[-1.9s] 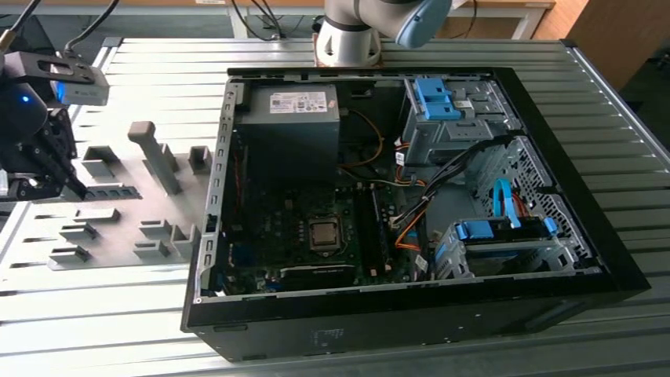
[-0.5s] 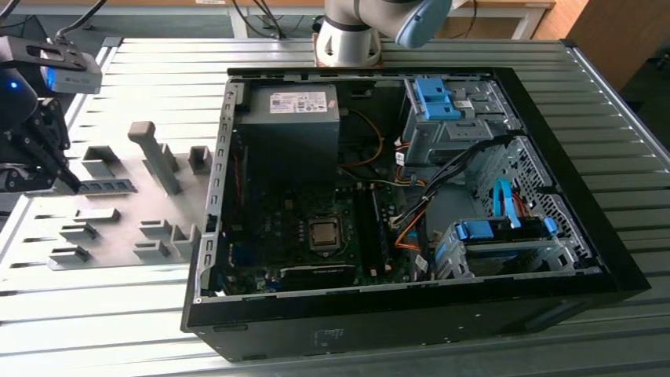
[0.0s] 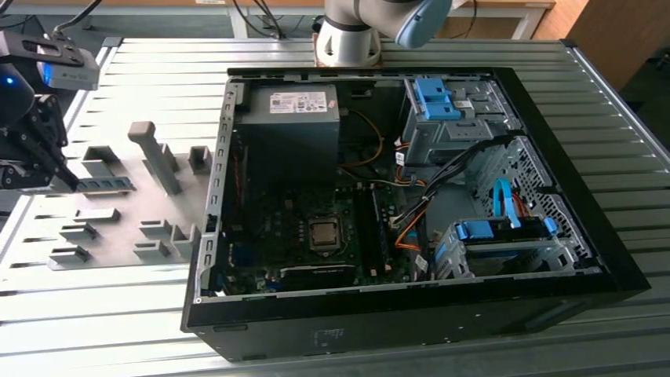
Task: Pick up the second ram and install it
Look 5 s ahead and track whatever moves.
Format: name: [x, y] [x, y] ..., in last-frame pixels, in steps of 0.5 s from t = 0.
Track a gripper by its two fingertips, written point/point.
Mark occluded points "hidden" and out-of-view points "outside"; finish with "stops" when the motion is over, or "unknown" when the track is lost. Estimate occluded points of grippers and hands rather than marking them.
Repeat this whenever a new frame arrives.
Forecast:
blue RAM stick: [76, 186] [74, 184] [70, 181] [67, 178] [63, 174] [60, 171] [57, 167] [53, 164] [50, 160] [47, 157] [43, 154]
gripper: [68, 184]/[66, 186] [66, 182]/[65, 184] [63, 179]/[62, 181] [60, 175]/[59, 178] [57, 172]/[56, 175] [55, 169]/[53, 172] [51, 166]/[50, 168] [47, 161]/[46, 164] [44, 158]/[43, 160] [41, 155]/[40, 158] [39, 152]/[37, 154]

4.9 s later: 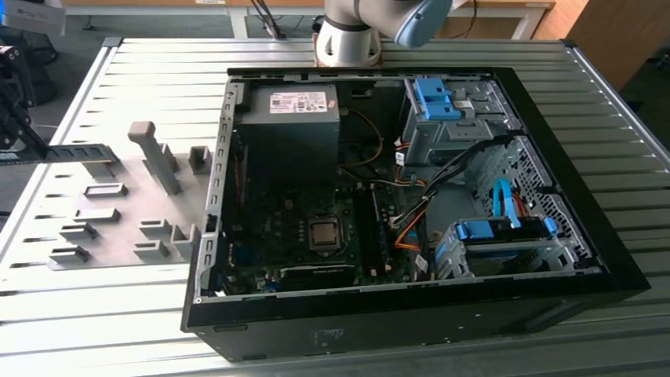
blue RAM stick: [44, 155] [41, 152] [38, 149] [34, 145] [31, 142] [27, 138] [23, 134] [19, 130] [15, 125] [10, 118] [5, 112]
gripper: [39, 152]/[38, 155] [36, 149]/[35, 152] [34, 146]/[32, 149] [31, 143]/[29, 146] [27, 140]/[26, 142] [25, 136]/[23, 139] [21, 133]/[20, 135] [17, 128]/[16, 131] [13, 124]/[11, 127] [7, 118]/[6, 120] [1, 111]/outside

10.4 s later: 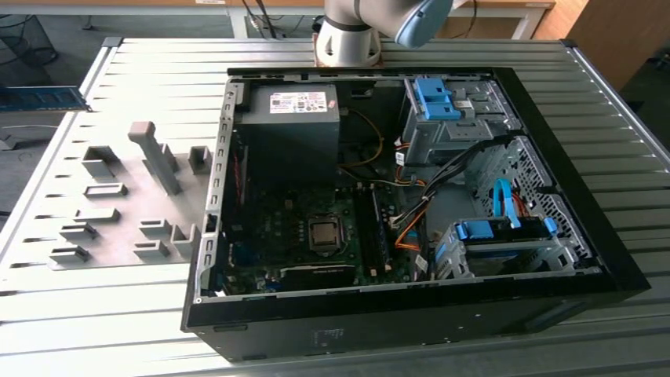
blue RAM stick: [3, 99] [4, 99] [6, 100] [9, 100] [12, 100] [14, 100] [19, 101] [24, 101] [27, 101] [31, 101] [36, 101]
gripper: [4, 99]/[3, 102] [6, 99]/[4, 102] [7, 99]/[5, 102] [8, 99]/[6, 102] [12, 99]/[10, 102] [17, 100]/[15, 102] [22, 100]/[21, 103] [27, 100]/[25, 103] [29, 100]/[28, 103] [33, 100]/[31, 103] [37, 100]/[36, 103]

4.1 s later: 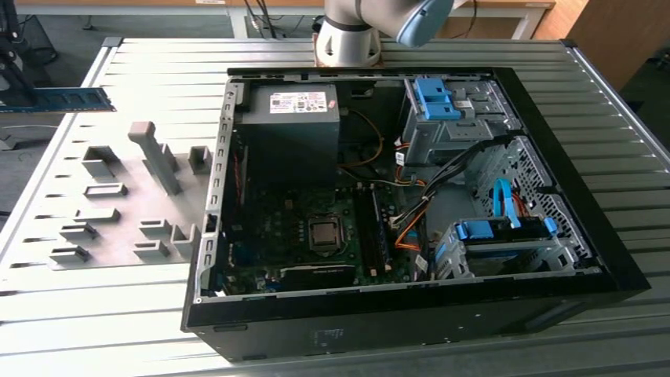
blue RAM stick: [27, 101] [32, 101] [37, 101] [41, 101] [46, 101] [55, 101] [74, 101] [92, 102] [108, 102] [124, 102] [139, 102]
gripper: [30, 100]/[28, 103] [34, 100]/[32, 103] [38, 100]/[37, 103] [43, 100]/[41, 103] [49, 101]/[47, 103] [59, 101]/[57, 103] [76, 101]/[75, 104] [94, 102]/[92, 104] [110, 102]/[108, 105] [126, 103]/[125, 105] [138, 103]/[137, 106]

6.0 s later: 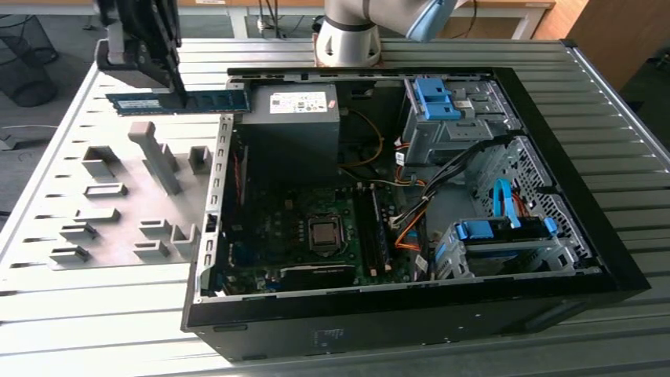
blue RAM stick: [179, 103] [198, 103] [216, 103] [231, 103] [246, 103] [260, 104] [272, 104] [283, 104] [294, 104] [305, 104] [319, 104]
gripper: [174, 104]/[173, 107] [196, 105]/[195, 107] [212, 105]/[212, 108] [226, 105]/[226, 108] [240, 106]/[239, 108] [253, 106]/[253, 108] [266, 106]/[265, 109] [278, 106]/[278, 109] [289, 106]/[289, 109] [300, 106]/[300, 109] [312, 107]/[312, 109]

